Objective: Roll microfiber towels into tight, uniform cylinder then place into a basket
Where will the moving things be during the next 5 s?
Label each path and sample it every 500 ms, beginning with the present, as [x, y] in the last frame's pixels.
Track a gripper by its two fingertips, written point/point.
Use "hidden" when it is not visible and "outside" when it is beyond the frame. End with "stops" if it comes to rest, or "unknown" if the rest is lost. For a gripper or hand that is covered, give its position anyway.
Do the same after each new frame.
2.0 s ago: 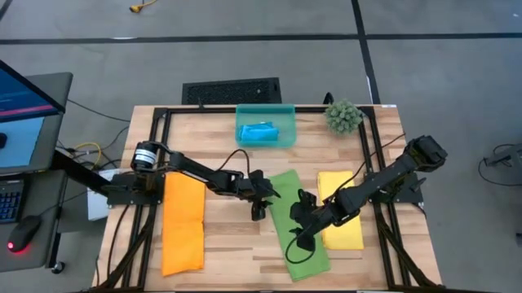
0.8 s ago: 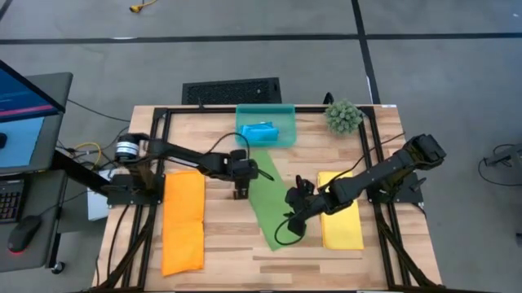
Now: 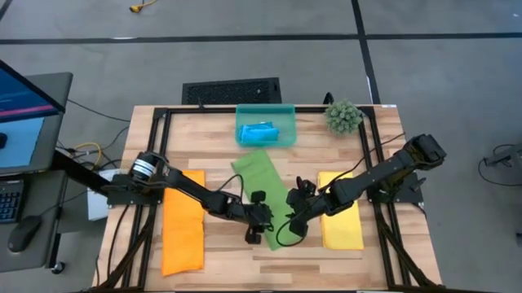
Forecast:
green microfiber towel: [268, 199] [259, 200] [251, 201] [244, 202] [244, 202] [244, 202] [244, 202] [244, 202] [244, 202] [244, 202] [241, 205]
robot's left gripper: [273, 217]/[273, 225] [259, 218]/[258, 226] [239, 223]/[236, 231] [231, 221]/[229, 230] [220, 241]/[218, 250] [227, 250]/[224, 259] [233, 252]/[230, 261] [232, 249]/[229, 257] [231, 241]/[229, 250] stops
robot's right gripper: [286, 216]/[290, 202] [286, 208]/[290, 195] [280, 194]/[285, 182] [271, 201]/[272, 186] [264, 224]/[262, 209] [260, 237]/[255, 222] [265, 250]/[259, 235] [262, 258]/[256, 243] [262, 256]/[257, 241] [260, 253]/[257, 241] [259, 247]/[259, 246]

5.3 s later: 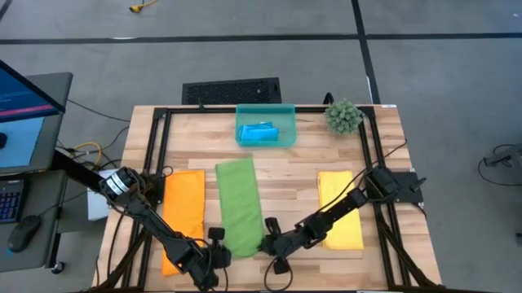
robot's left gripper: [230, 255]/[230, 256] [226, 255]/[226, 256] [224, 259]/[224, 260] [222, 253]/[222, 254] [221, 245]/[221, 246] [223, 241]/[223, 242] [222, 240]/[222, 243] [216, 234]/[217, 241] [228, 246]/[228, 253] [228, 233]/[228, 240] [232, 239]/[232, 246]
robot's right gripper: [257, 251]/[257, 249] [254, 255]/[254, 254] [255, 252]/[254, 251] [254, 247]/[254, 246] [253, 237]/[253, 237] [255, 235]/[255, 235] stops

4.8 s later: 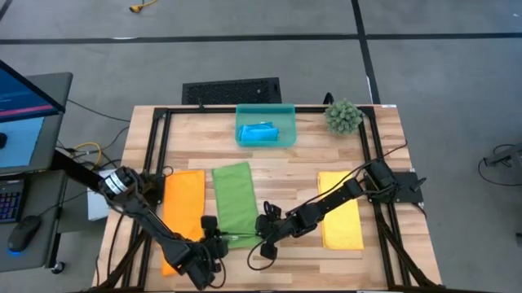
robot's left gripper: [228, 232]/[229, 239] [232, 241]/[231, 248] [231, 239]/[232, 246] [230, 242]/[230, 249] [229, 242]/[230, 249] [228, 244]/[229, 251] stops
robot's right gripper: [257, 235]/[257, 234] [257, 235]/[257, 234] [257, 235]/[257, 234] [257, 241]/[258, 235] [259, 240]/[260, 230] [262, 251]/[259, 242] [258, 253]/[255, 243] [257, 250]/[254, 241] [256, 246]/[254, 238] [259, 249]/[255, 237] [260, 252]/[256, 240]

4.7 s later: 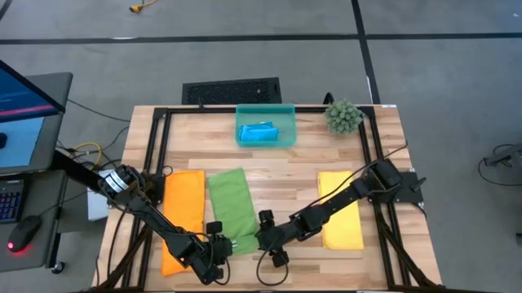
robot's left gripper: [226, 246]/[227, 253] [226, 246]/[226, 253] [225, 249]/[225, 257] [224, 249]/[224, 257] [224, 249]/[224, 256] [225, 248]/[226, 255] [226, 247]/[226, 255] [226, 247]/[226, 255] [225, 249]/[225, 257] [219, 254]/[219, 261] [220, 257]/[219, 265]
robot's right gripper: [258, 249]/[254, 236] [259, 250]/[255, 238] [256, 248]/[253, 237] [263, 247]/[260, 238] [258, 256]/[255, 248] [254, 259]/[248, 246] [254, 256]/[249, 244] [250, 246]/[249, 240] [250, 250]/[250, 249] stops

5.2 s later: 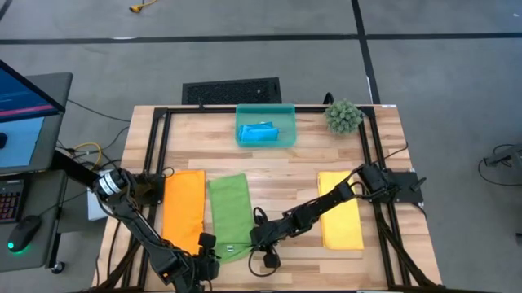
robot's left gripper: [220, 258]/[219, 266] [223, 257]/[221, 265] [222, 252]/[217, 267] [223, 254]/[219, 268] [224, 253]/[220, 267] [223, 250]/[221, 264] [224, 250]/[223, 258] [220, 259]/[220, 259] [218, 260]/[218, 261] [217, 251]/[217, 252] [218, 265]/[218, 266]
robot's right gripper: [250, 250]/[250, 250] [250, 250]/[250, 250] [250, 251]/[250, 250] [251, 252]/[250, 251] [250, 251]/[250, 250] [250, 251]/[250, 250] [250, 251]/[250, 250] [249, 253]/[249, 252] [246, 248]/[246, 247] [246, 237]/[246, 237] [249, 255]/[249, 254]

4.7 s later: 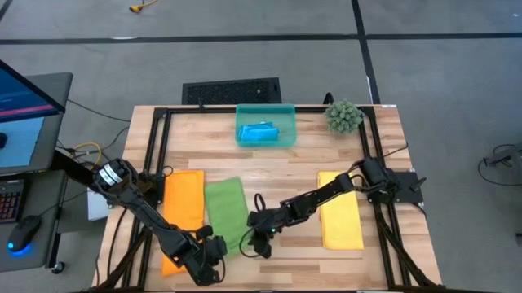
green microfiber towel: [228, 219] [228, 218] [228, 217] [227, 219] [227, 234] [230, 235] [229, 234] [228, 233] stops
robot's left gripper: [219, 259]/[219, 260] [215, 263]/[215, 263] [214, 259]/[214, 260] [216, 264]/[216, 265] [210, 259]/[210, 260] [214, 259]/[214, 260] [216, 253]/[216, 254] [217, 252]/[217, 253] [218, 250]/[218, 251] [214, 246]/[216, 253] [214, 246]/[216, 253]
robot's right gripper: [249, 246]/[249, 245] [248, 252]/[248, 252] [247, 248]/[247, 248] [250, 252]/[250, 252] [245, 250]/[245, 249] [247, 252]/[248, 251] [246, 253]/[246, 250] [244, 250]/[244, 243] [240, 242]/[242, 233] [243, 237]/[243, 228] [254, 264]/[247, 253]

